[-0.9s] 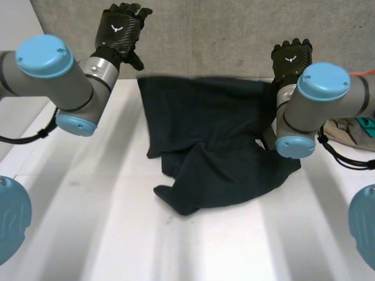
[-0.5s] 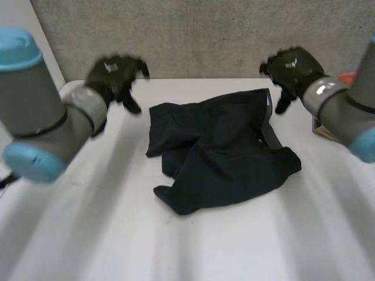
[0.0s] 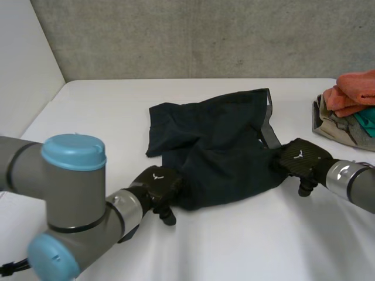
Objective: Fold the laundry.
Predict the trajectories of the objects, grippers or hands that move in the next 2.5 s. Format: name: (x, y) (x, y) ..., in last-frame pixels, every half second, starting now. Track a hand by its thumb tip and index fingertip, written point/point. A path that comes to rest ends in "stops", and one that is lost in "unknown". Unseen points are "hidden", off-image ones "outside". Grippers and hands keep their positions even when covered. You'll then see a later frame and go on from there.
black shorts: (218, 148) (217, 135) (215, 124) (213, 112) (198, 109) (183, 110)
left robot hand: (171, 222)/(184, 188) (175, 165)/(186, 139) (151, 117)/(159, 96) (127, 68)/(132, 52) (114, 82)/(118, 70) (111, 115)/(115, 105)
right robot hand: (303, 194)/(274, 167) (279, 156)/(267, 139) (280, 125)/(270, 110) (280, 93)/(274, 81) (263, 92)/(255, 79) (246, 104)/(235, 88)

